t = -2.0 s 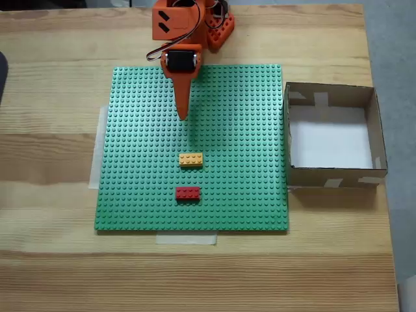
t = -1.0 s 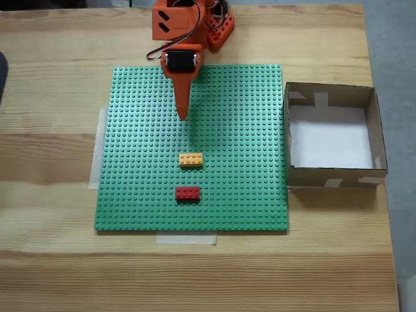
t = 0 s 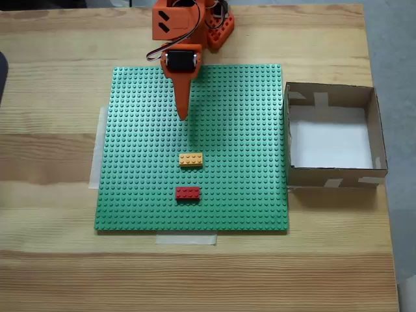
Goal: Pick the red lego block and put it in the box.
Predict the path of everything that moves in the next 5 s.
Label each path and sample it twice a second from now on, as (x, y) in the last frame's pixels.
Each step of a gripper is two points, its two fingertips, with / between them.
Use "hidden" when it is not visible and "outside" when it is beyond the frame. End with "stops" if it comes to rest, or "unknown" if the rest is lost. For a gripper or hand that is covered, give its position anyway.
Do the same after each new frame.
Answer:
gripper: (184, 124)/(184, 124) (184, 124)/(184, 124) (184, 124)/(184, 124) (184, 124)/(184, 124) (184, 124)/(184, 124) (182, 121)/(182, 121) (178, 109)/(178, 110) (170, 118)/(168, 125) (167, 148)/(162, 166) (166, 158)/(165, 174) (178, 162)/(176, 177)

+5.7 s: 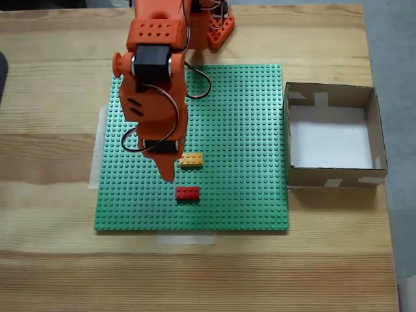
gripper: (175, 167)/(172, 182) (180, 172)/(177, 185) (186, 177)/(184, 189) (181, 184)/(178, 198) (181, 190)/(176, 211) (183, 190)/(178, 209) (189, 192)/(186, 210) (189, 193)/(186, 210) (189, 193)/(187, 203) (188, 193)/(187, 200) (188, 189)/(187, 197)

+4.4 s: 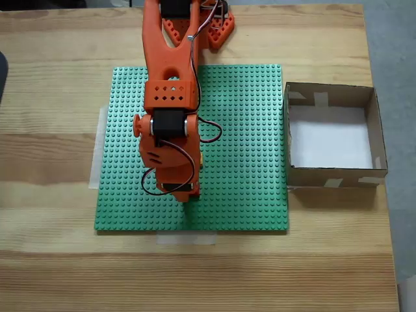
red lego block: (187, 190) (187, 188) (188, 185) (183, 176) (178, 166) (189, 146) (259, 115) (330, 95) (335, 115) (337, 133) (333, 139)
gripper: (188, 193)/(187, 201) (188, 190)/(187, 198) (188, 186)/(187, 194) (182, 179)/(181, 187) (178, 168)/(176, 176) (188, 148)/(188, 154) (254, 119)/(257, 124) (327, 98)/(333, 101) (346, 111)/(352, 115) (336, 136)/(342, 141) (333, 143)/(339, 149)

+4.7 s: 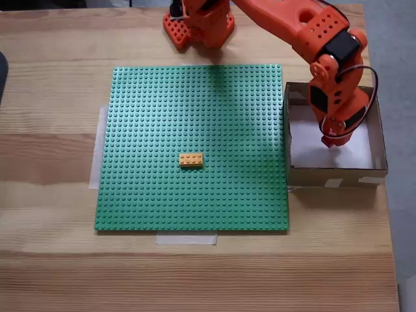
gripper: (334, 139)/(340, 145) (334, 144)/(340, 149) (336, 143)/(342, 148) (334, 141)/(344, 150) (336, 136)/(347, 145) (350, 111)/(363, 118) (346, 99)/(355, 103) (268, 128)/(272, 132) (193, 144)/(193, 146) (175, 140)/(175, 140) (177, 130)/(177, 130)

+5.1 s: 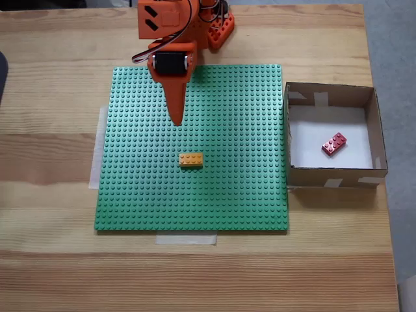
gripper: (178, 127)/(178, 127) (184, 119)/(184, 119) (184, 124)/(184, 124) stops

